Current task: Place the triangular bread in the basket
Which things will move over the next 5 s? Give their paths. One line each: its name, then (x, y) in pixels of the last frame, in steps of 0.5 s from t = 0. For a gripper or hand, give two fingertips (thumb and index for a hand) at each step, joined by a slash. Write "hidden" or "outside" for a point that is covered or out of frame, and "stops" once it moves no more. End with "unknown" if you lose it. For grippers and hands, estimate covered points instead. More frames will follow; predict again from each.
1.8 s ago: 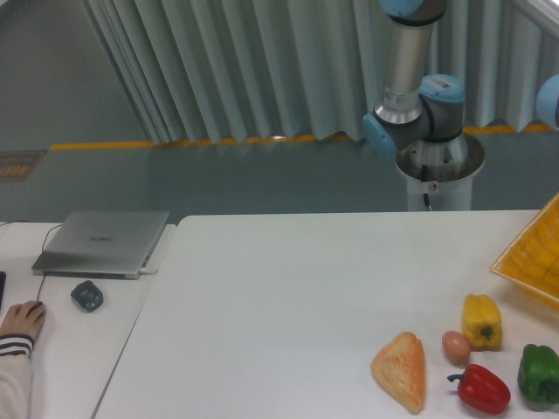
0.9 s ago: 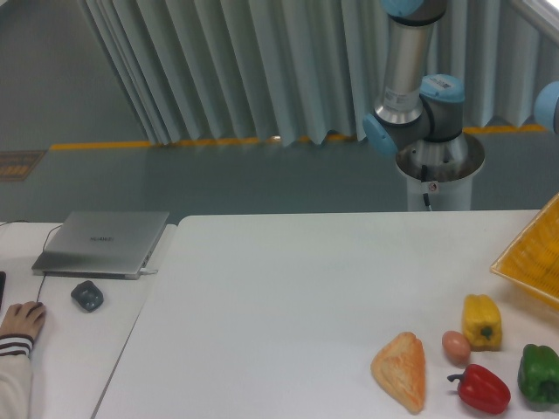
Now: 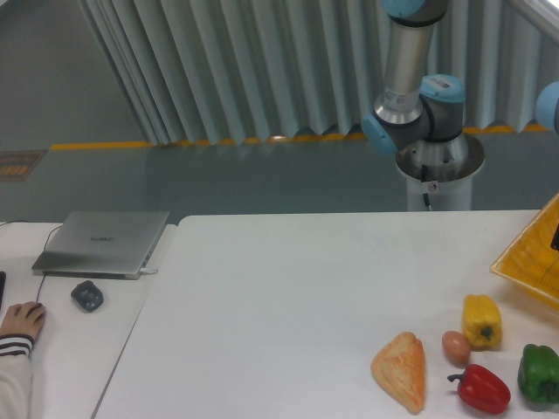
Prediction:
triangular bread: (401, 370) (401, 370) (401, 370) (401, 370) (401, 371) (400, 373) (405, 360) (443, 316) hidden hidden hidden
gripper: outside outside/(508, 292) (489, 339)/(444, 312) (434, 369)/(399, 341) (418, 378)/(386, 349) (411, 376)/(395, 361) (407, 356)/(403, 354) (434, 312)/(430, 310) (525, 266)/(521, 263) outside outside

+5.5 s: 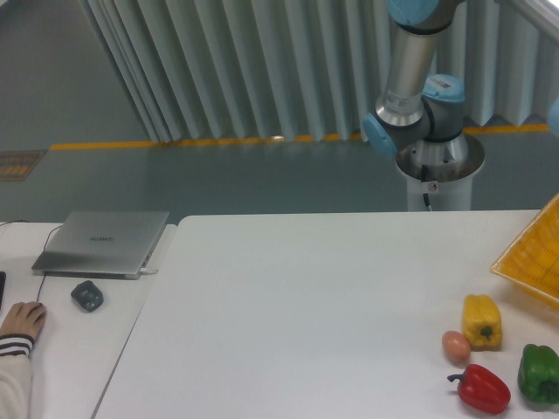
human hand: (10, 310)/(24, 302) (10, 310)/(26, 302) (10, 310)/(28, 302) (10, 310)/(28, 302) (10, 310)/(28, 302) (10, 311)/(27, 302) (10, 312)/(25, 301) (10, 312)/(24, 301) (9, 312)/(23, 301) (5, 311)/(19, 298) (2, 311)/(14, 296)
gripper: outside outside outside outside outside outside outside outside outside outside/(557, 267) outside

